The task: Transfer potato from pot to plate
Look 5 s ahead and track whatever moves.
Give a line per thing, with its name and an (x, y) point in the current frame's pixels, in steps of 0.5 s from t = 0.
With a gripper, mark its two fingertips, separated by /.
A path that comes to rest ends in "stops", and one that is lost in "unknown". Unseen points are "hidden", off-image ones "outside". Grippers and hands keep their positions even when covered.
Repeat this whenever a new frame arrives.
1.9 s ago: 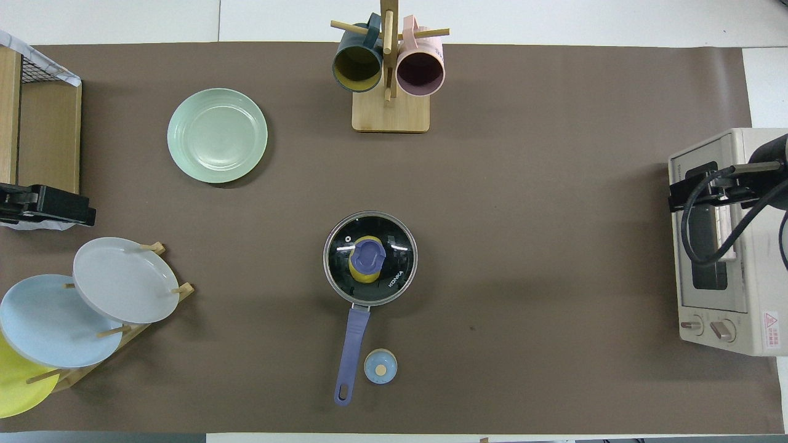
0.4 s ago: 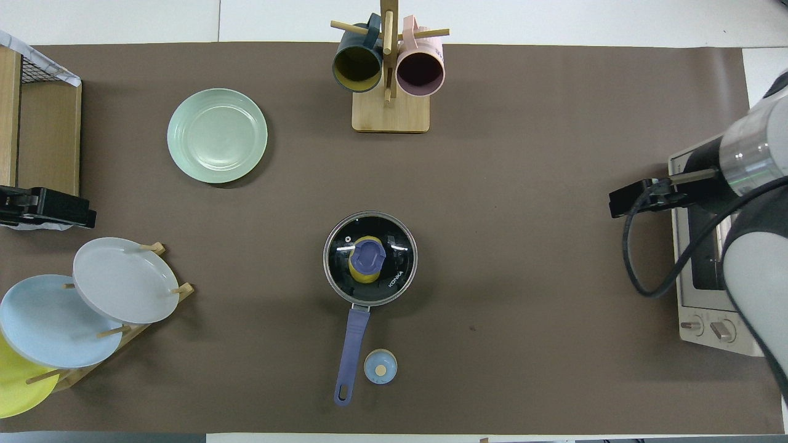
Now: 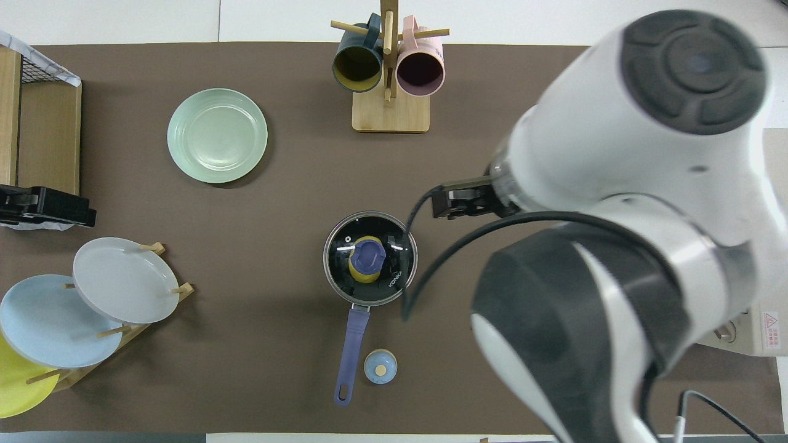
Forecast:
glass lid with blue knob: (371, 257) (371, 257) (371, 257) (371, 257) (371, 257) (371, 257) (371, 257) (381, 241) (441, 203) (539, 187) (581, 201)
robot's left gripper: (89, 214)/(16, 212) (88, 210)/(16, 208) (88, 208)/(16, 206) (88, 208)/(16, 206) (88, 207)/(16, 205) (88, 202)/(15, 201) (88, 202)/(15, 201) (88, 203)/(16, 201) (128, 206)/(56, 203) (244, 221)/(175, 225) (332, 235)/(272, 242)
robot's right gripper: (517, 205)/(450, 211) (413, 225)/(358, 232) (394, 257)/(344, 269) (392, 254)/(344, 268) (396, 250)/(349, 263) (392, 251)/(350, 263) (386, 252)/(353, 261) (389, 241)/(355, 249) (460, 189)/(426, 201) (567, 167)/(536, 180) (608, 190)/(581, 205)

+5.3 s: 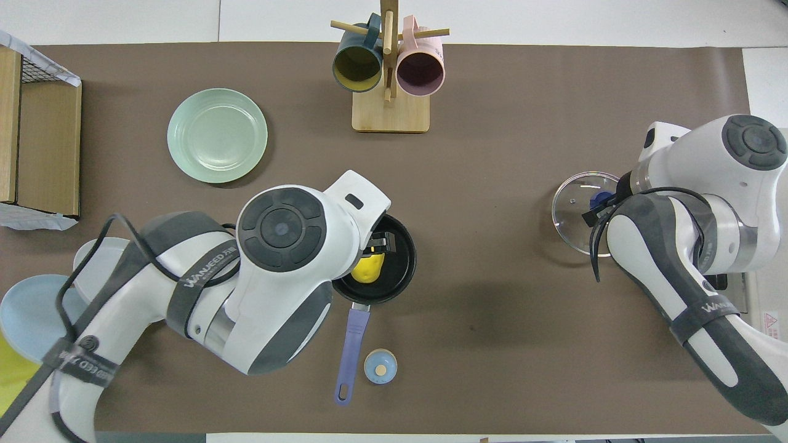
yellow potato: (366, 260) (366, 260) hidden hidden hidden hidden hidden hidden hidden (306, 205) (241, 162)
robot's left gripper: (375, 245)/(322, 250) (383, 255)/(335, 259) (391, 261)/(344, 266) (391, 258)/(346, 264) (385, 251)/(341, 258) (386, 249)/(342, 257) (381, 247)/(351, 253) (385, 241)/(355, 247) (381, 231)/(349, 238) (318, 180)/(282, 189) (236, 136)/(202, 141)
robot's right gripper: (615, 200)/(589, 216) (618, 213)/(589, 230) (641, 191)/(597, 211) (688, 186)/(631, 201) (690, 199)/(632, 215) (700, 203)/(641, 217) (703, 203)/(644, 217) (707, 203)/(648, 217) (714, 200)/(654, 212) (722, 201)/(659, 207) (733, 204)/(670, 208)

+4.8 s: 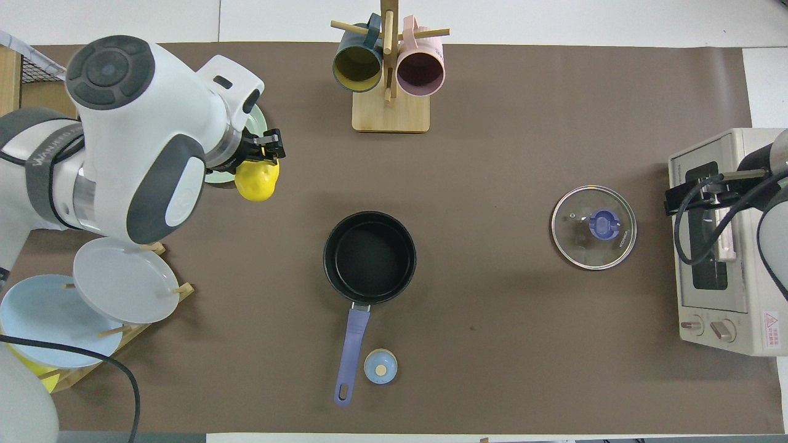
yellow potato: (257, 176) (223, 149) (223, 156) stops
robot's left gripper: (268, 155)/(233, 163) (240, 133)/(209, 136) (235, 143)/(205, 145) (238, 141)/(196, 143) (187, 134)/(131, 137) (82, 213)/(4, 220) (42, 242)/outside (41, 226)/outside (78, 223)/(10, 224) (58, 209)/outside (63, 212)/outside

